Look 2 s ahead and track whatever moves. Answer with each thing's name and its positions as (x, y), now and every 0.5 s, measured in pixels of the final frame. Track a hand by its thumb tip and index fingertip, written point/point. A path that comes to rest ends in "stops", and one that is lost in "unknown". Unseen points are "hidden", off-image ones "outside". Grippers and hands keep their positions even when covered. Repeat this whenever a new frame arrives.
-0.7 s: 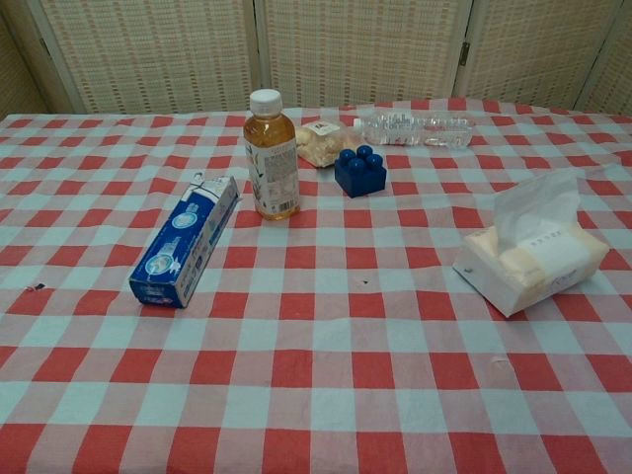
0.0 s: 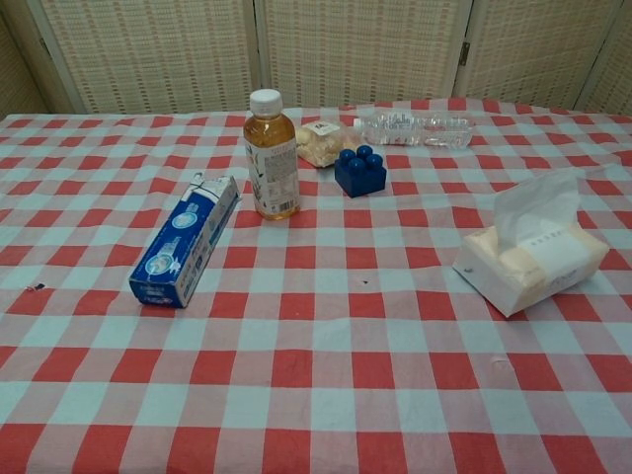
white tissue sheet: (535, 211) (532, 213) (541, 200) hidden hidden
robot hand: outside (562, 228)/(543, 180) (560, 194)/(559, 161) outside outside

